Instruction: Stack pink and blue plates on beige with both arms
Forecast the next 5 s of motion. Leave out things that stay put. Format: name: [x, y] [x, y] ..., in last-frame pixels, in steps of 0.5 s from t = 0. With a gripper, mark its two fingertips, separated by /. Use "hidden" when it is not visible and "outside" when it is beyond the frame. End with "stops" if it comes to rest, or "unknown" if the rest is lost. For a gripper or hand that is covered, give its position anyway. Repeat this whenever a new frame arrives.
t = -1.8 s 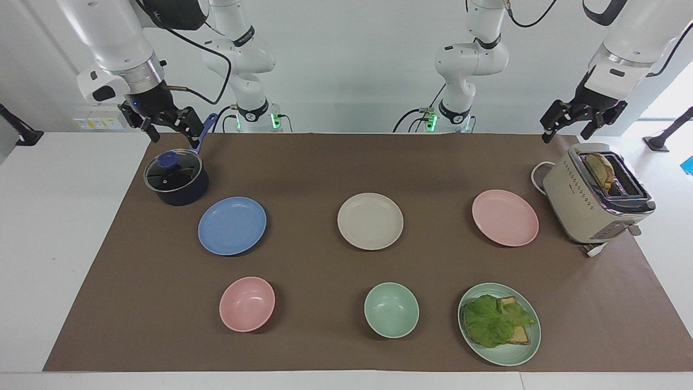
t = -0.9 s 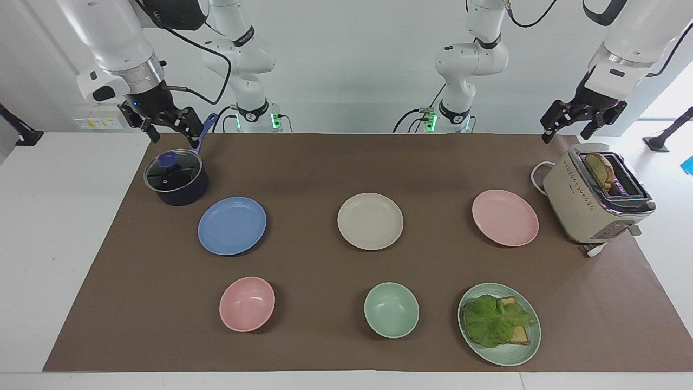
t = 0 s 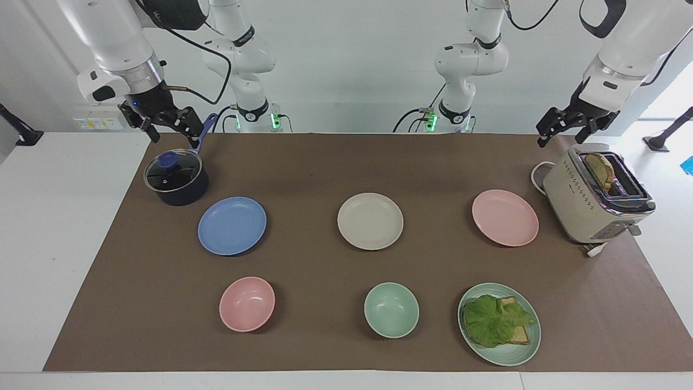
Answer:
pink plate: [505, 218] [505, 218] [505, 218] [505, 218] [505, 218] [503, 218] [501, 219] [497, 213] [483, 199] [450, 194] [400, 207]
robot's left gripper: [544, 144]/[579, 140] [528, 176]/[558, 171] [521, 201]/[548, 196] [519, 211]/[545, 207] [514, 215]/[539, 210] [520, 216]/[527, 214] [524, 213]/[528, 212] [528, 205]/[530, 205] [513, 188]/[515, 187] [470, 183]/[472, 183] [425, 200]/[426, 200]

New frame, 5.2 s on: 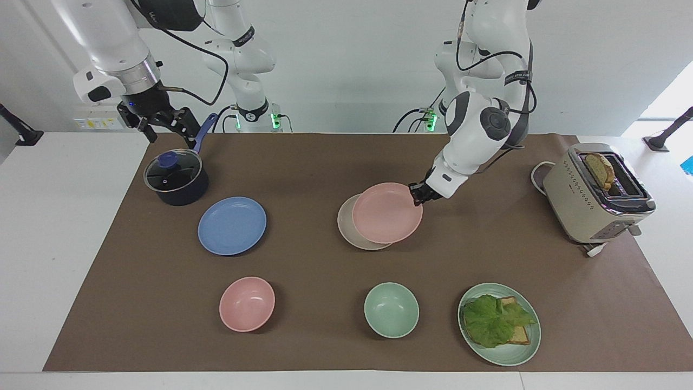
pink plate: [387, 212] [375, 212] [374, 214] [372, 220] stops
robot's left gripper: [416, 204]/[418, 204] [405, 204]/[406, 203] [403, 205]/[405, 205] [396, 205]/[414, 205] [420, 208]/[447, 205] [515, 200]/[544, 198] [545, 184]/[579, 182] [549, 153]/[585, 152] stops
robot's right gripper: [155, 140]/[192, 146] [155, 140]/[192, 146] [155, 140]/[192, 146] [156, 140]/[192, 146] [156, 140]/[193, 146] [157, 140]/[193, 146] [155, 142]/[192, 148] [157, 162]/[193, 167] [173, 195]/[206, 198] [178, 210]/[209, 213] [182, 220]/[211, 223]

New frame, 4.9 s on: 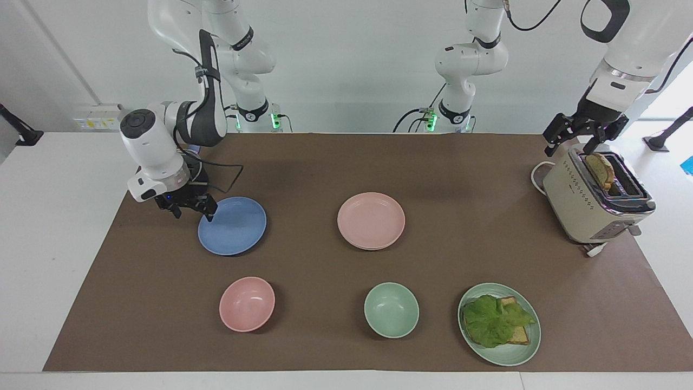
blue plate: [232, 225] [232, 225] [233, 229] [260, 213] [309, 204] [347, 203] [361, 207] [366, 212] [369, 214] stops
robot's right gripper: [181, 220]/[210, 222] [186, 223]/[209, 224] [203, 226]/[205, 226] [224, 208]/[226, 208] [269, 200]/[270, 200] [317, 203]/[319, 203] [331, 207]/[332, 207] [334, 212]/[335, 212] [337, 213]/[338, 213] [337, 213]/[339, 213] [343, 213]/[346, 213]

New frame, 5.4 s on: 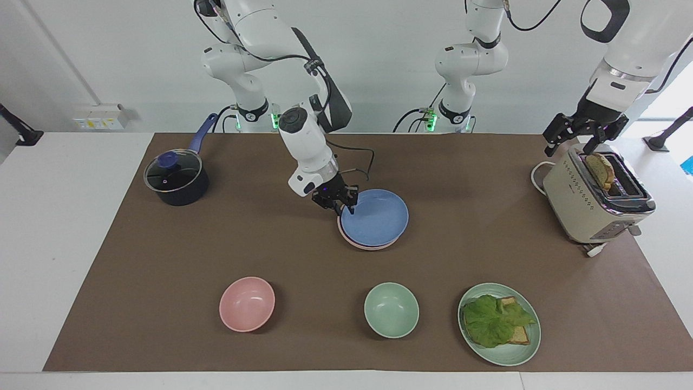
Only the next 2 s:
robot's right gripper: [333, 214]/[352, 212] [272, 194]/[302, 194] [202, 151]/[235, 156] [168, 135]/[205, 140] [168, 139]/[205, 144]

